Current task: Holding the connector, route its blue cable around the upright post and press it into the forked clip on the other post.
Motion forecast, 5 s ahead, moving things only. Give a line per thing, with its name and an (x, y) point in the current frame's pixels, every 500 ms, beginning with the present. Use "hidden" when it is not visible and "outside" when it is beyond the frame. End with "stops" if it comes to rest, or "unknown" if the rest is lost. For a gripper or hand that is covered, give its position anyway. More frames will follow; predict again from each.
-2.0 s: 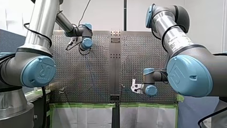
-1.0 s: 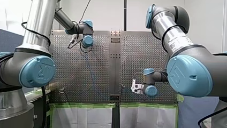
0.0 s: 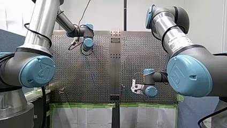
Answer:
robot's left gripper: (86, 48) (87, 48) (88, 49) (87, 55) (88, 60) (88, 68) (89, 70) (91, 76) (89, 76) (91, 79) (91, 82)

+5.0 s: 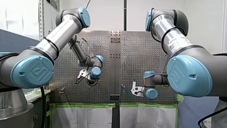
robot's left gripper: (91, 82) (94, 87) (95, 87) (95, 90) (95, 92) (98, 95) (101, 98) (107, 99) (111, 97) (115, 98) (118, 96)

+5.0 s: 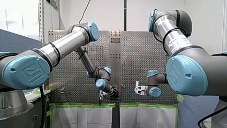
blue cable with connector: (101, 87) (100, 87) (100, 88) (99, 88) (98, 88) stops
robot's left gripper: (118, 96) (118, 91) (115, 92) (120, 91) (119, 90) (122, 88) (118, 88) stops

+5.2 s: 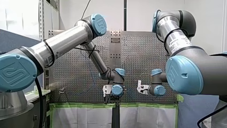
blue cable with connector: (97, 89) (98, 88) (98, 88) (99, 88) (99, 87) (99, 87) (100, 87) stops
robot's right gripper: (144, 89) (144, 89) (144, 89) (144, 89) (144, 89) (146, 89) (146, 92) (146, 92) (147, 90) (147, 87) (149, 86)

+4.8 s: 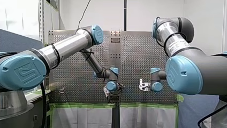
robot's left gripper: (119, 87) (119, 87) (119, 88) (116, 90) (118, 86) (119, 90) (122, 89) stops

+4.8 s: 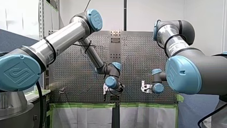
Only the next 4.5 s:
robot's left gripper: (121, 89) (121, 88) (118, 80) (115, 74) (111, 71) (107, 68) (106, 64) (101, 65) (98, 67) (97, 67)
robot's right gripper: (150, 89) (150, 89) (150, 89) (151, 90) (150, 90) (150, 90) (150, 90) (150, 90) (148, 84) (145, 75)

